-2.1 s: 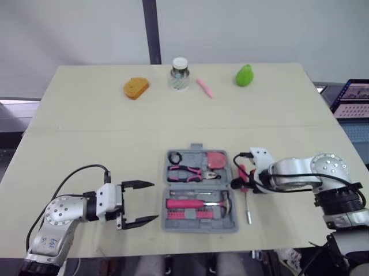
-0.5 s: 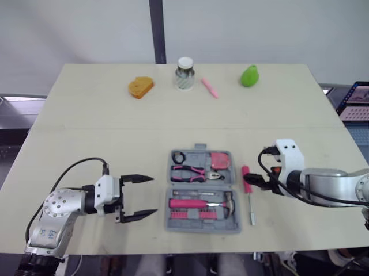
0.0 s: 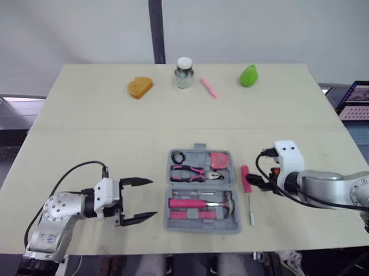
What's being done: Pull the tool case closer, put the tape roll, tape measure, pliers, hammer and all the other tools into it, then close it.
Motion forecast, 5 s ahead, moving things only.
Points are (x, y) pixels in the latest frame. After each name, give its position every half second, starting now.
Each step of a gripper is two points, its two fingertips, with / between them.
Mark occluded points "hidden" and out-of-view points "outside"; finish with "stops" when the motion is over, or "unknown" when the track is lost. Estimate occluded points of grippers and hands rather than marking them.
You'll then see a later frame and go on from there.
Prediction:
pink-handled screwdriver: (247, 191) (247, 191) (246, 191) (245, 191) (244, 191) (258, 185) (239, 192) (212, 209) (206, 214) (199, 218) (195, 222)
left gripper: (153, 182)/(157, 212) (154, 182)/(158, 212) (154, 182)/(158, 212) (154, 182)/(158, 213) (154, 182)/(158, 213) (154, 179)/(159, 210) (152, 183)/(156, 215) (150, 192)/(152, 226) (148, 198)/(149, 233) (145, 204)/(146, 240) (144, 207)/(144, 244)
right gripper: (247, 177)/(246, 179) (244, 181)/(242, 183) (246, 183)/(240, 186) (248, 185)/(238, 188) (249, 187)/(236, 191) (260, 183)/(253, 186) (241, 191)/(236, 195) (212, 206)/(210, 212) (206, 211)/(205, 217) (201, 216)/(199, 221) (197, 219)/(196, 225)

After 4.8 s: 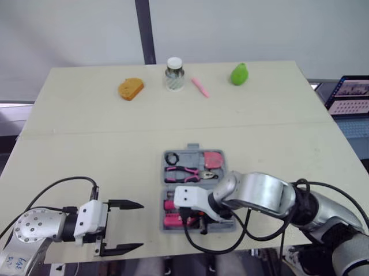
left gripper: (144, 207)/(144, 244) (143, 207)/(143, 244) (143, 208)/(144, 244) (145, 207)/(146, 244) (146, 206)/(146, 243) (144, 207)/(145, 244) (142, 208)/(144, 245) (143, 206)/(144, 243) (143, 204)/(144, 241) (143, 202)/(145, 239) (148, 182)/(155, 213)
right gripper: (197, 219)/(196, 224) (196, 220)/(195, 226) (195, 221)/(194, 226) (190, 223)/(190, 227) (188, 219)/(188, 223) (187, 218)/(187, 222) (187, 218)/(187, 221) (187, 219)/(187, 221) (186, 219)/(187, 222) (186, 220)/(187, 223) (211, 206)/(212, 209)

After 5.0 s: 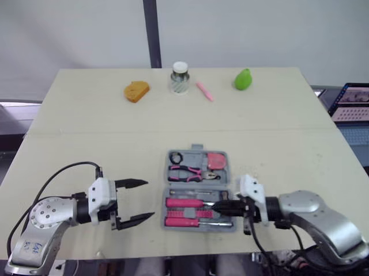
pink-handled screwdriver: (195, 223) (195, 223) (195, 223) (195, 223) (195, 223) (197, 222) (199, 222) (199, 227) (199, 235) (199, 242) (198, 245)
grey tool case: (198, 191) (198, 191) (199, 191) (200, 191) (201, 191) (202, 190) (203, 190) (203, 195) (202, 201) (201, 207) (200, 209)
left gripper: (148, 182)/(155, 213) (134, 190)/(143, 219) (142, 189)/(148, 206) (151, 188)/(153, 194) (161, 184)/(161, 186) (171, 181)/(170, 183) (175, 182)/(174, 184) (175, 187)/(174, 188) (174, 194)/(173, 195) (171, 200)/(171, 202) (164, 202)/(164, 204)
right gripper: (211, 206)/(212, 209) (255, 215)/(246, 237) (252, 205)/(247, 219) (250, 195)/(248, 201) (241, 189)/(241, 190) (233, 186)/(233, 188) (230, 186)/(230, 187) (230, 189)/(230, 191) (229, 195)/(229, 197) (229, 199)/(229, 201) (231, 201)/(231, 202)

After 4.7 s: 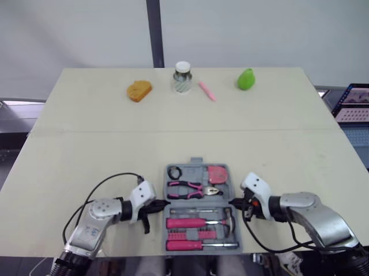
grey tool case: (200, 209) (199, 209) (199, 209) (198, 209) (198, 209) (198, 209) (198, 209) (197, 208) (197, 209) (199, 222) (203, 234)
left gripper: (171, 202)/(170, 204) (160, 202)/(160, 203) (150, 201)/(149, 203) (161, 205)/(161, 207) (175, 219)/(175, 221) (179, 235)/(179, 237) (179, 236)/(179, 239) (179, 235)/(179, 237) (179, 230)/(179, 232) (147, 220)/(147, 222) (106, 213)/(106, 216)
right gripper: (228, 201)/(228, 203) (233, 200)/(233, 202) (237, 199)/(237, 201) (242, 187)/(242, 188) (242, 174)/(238, 178) (234, 170)/(228, 174) (223, 170)/(219, 170) (219, 167)/(212, 169) (218, 166)/(209, 174) (233, 187)/(227, 208) (247, 212)/(245, 240)

